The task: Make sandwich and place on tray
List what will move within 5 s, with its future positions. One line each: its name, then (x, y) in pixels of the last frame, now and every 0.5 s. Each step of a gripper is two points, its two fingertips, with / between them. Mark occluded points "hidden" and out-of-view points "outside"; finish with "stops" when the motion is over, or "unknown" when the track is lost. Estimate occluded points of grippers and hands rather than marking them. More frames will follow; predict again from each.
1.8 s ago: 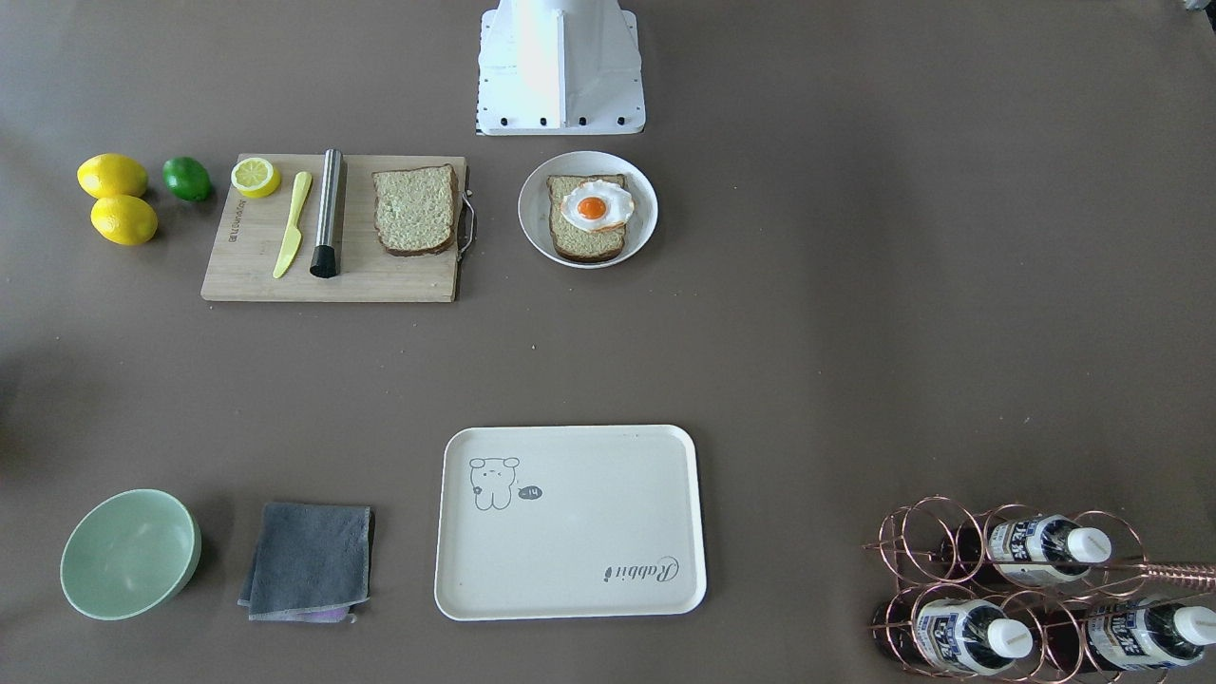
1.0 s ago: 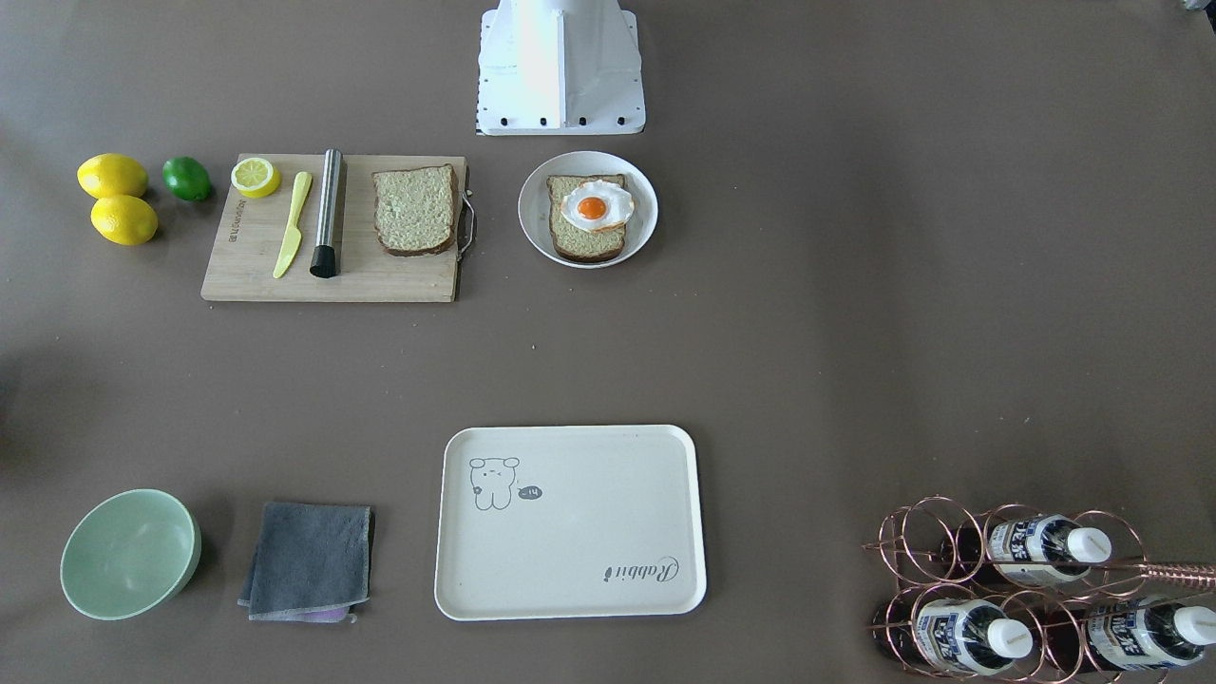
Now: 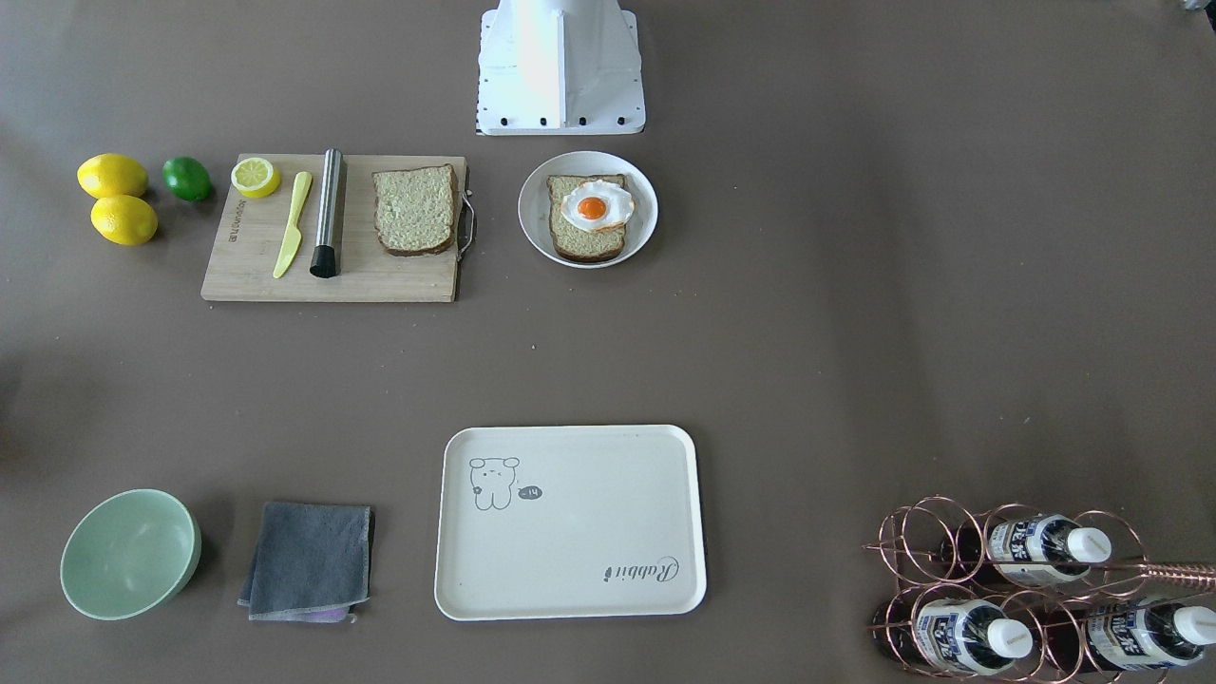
robot's left gripper: outside outside outside outside outside outside outside/(1166, 324) stops
robot's right gripper: outside outside outside outside outside (13, 293)/outside (300, 287)/(230, 298) (381, 210)/(319, 221) (401, 164)/(344, 175) (398, 161)/(346, 172) (407, 170)/(364, 180)

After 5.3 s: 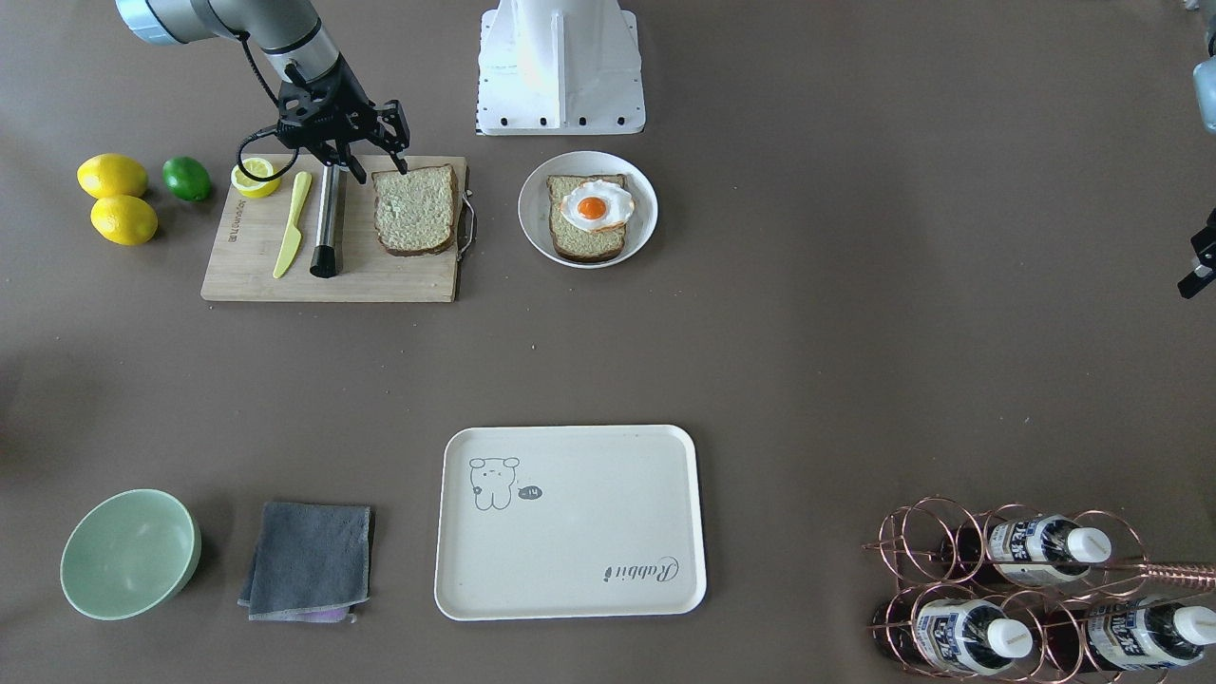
plain bread slice: (414, 209) (416, 210) (417, 210) (420, 211) (425, 213) (431, 215) (481, 208) (532, 201) (584, 194) stops
robot's right gripper: (402, 173)/(365, 181) (398, 176)/(364, 183) (401, 178)/(369, 185) (394, 182)/(382, 185) (386, 184)/(383, 185) (407, 170)/(404, 171) (462, 163)/(460, 164) (528, 158)/(526, 159) (548, 160)/(546, 161) stops

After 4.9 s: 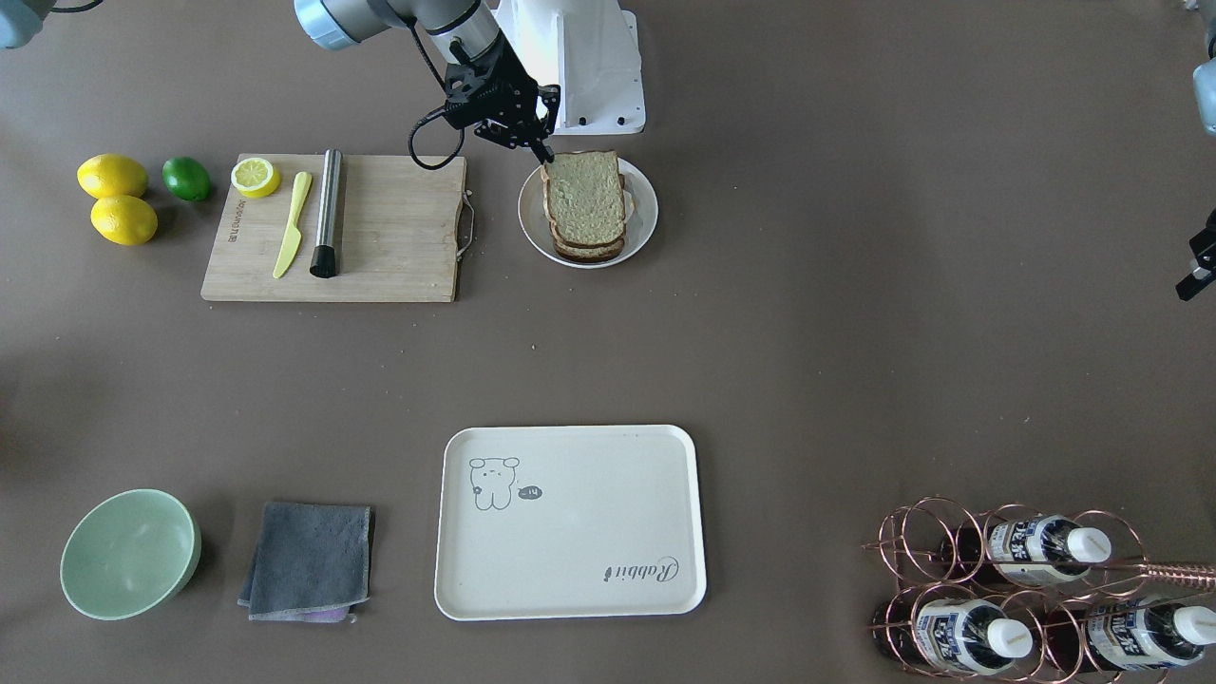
robot's left gripper: outside/(1158, 325) outside/(1158, 326) outside/(1157, 326) outside/(1158, 327) outside/(1159, 328) outside/(1180, 333) outside outside (1189, 347)/(1114, 325) (1004, 313)/(939, 297) (813, 273)/(756, 258)
robot's right gripper: (545, 167)/(542, 168) (553, 171)/(523, 181) (525, 206)/(467, 219) (389, 280)/(317, 288) (159, 320)/(61, 329) outside outside outside outside outside outside

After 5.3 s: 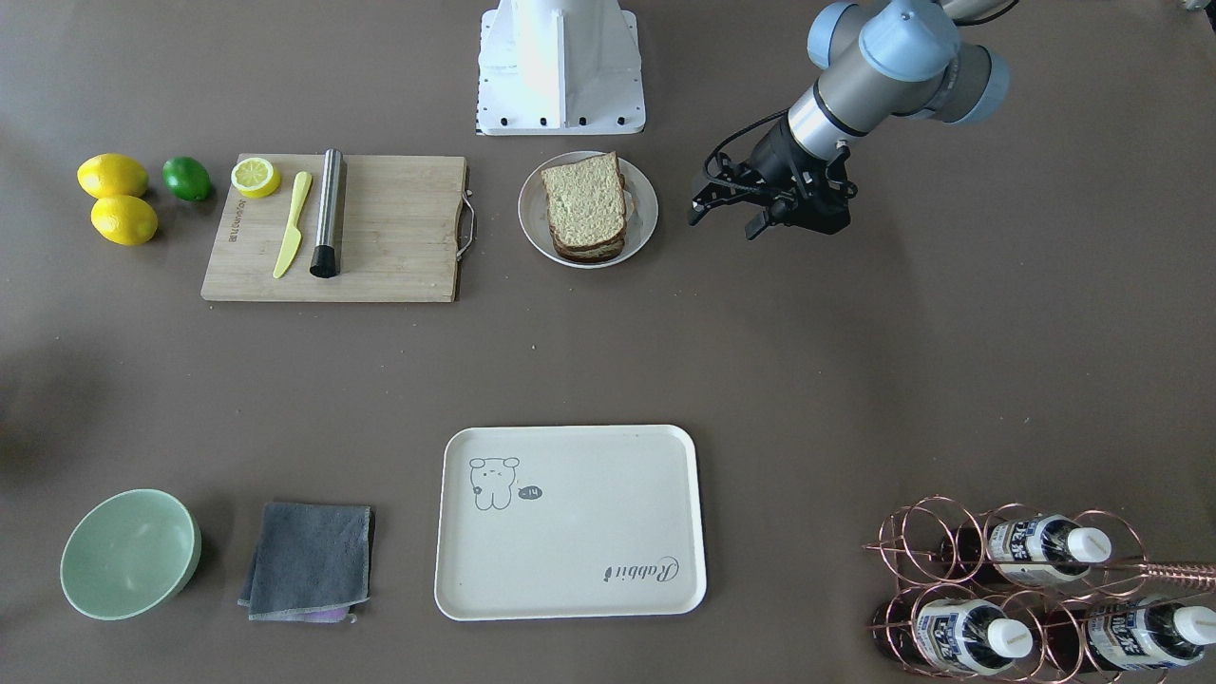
plain bread slice: (585, 201) (585, 201) (585, 201) (585, 201) (585, 201) (585, 201) (587, 228) (589, 301) (580, 375) (570, 448) (562, 508)
white round plate: (587, 209) (587, 209) (587, 209) (587, 209) (587, 209) (589, 213) (593, 242) (597, 314) (590, 388) (582, 462) (575, 521)
dark-crusted bread slice: (587, 217) (587, 217) (587, 217) (587, 217) (587, 217) (587, 220) (589, 248) (593, 322) (585, 395) (577, 468) (570, 526)
fried egg: (597, 205) (597, 205) (597, 205) (597, 205) (597, 205) (598, 208) (601, 236) (605, 308) (596, 380) (588, 452) (581, 509)
robot's left gripper: (726, 245)/(673, 229) (668, 218)/(634, 207) (656, 217)/(636, 210) (653, 223)/(635, 217) (642, 217)/(636, 215) (646, 226)/(644, 225) (656, 277)/(654, 276) (662, 380)/(661, 380) (657, 475)/(655, 474) (640, 511)/(638, 510) (637, 512)/(622, 511)

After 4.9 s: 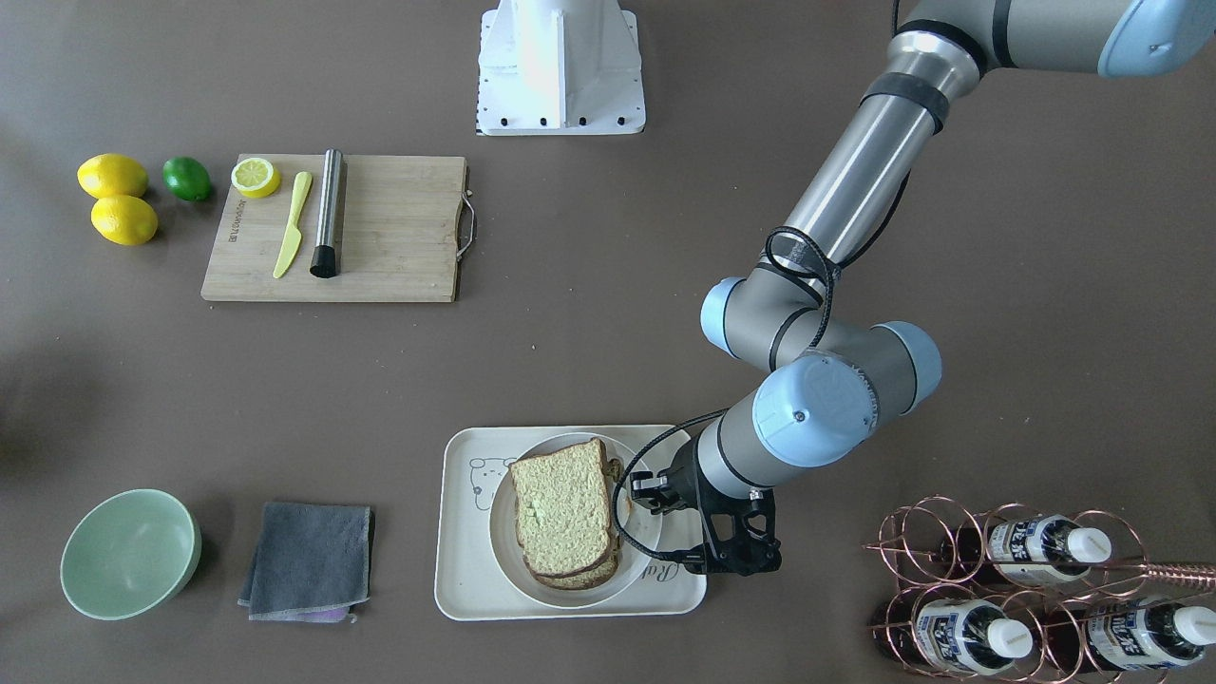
robot's left gripper: (632, 511)/(627, 511) (668, 509)/(615, 503) (731, 453)/(663, 444) (900, 355)/(829, 343) (1174, 322)/(1089, 307) outside outside stops

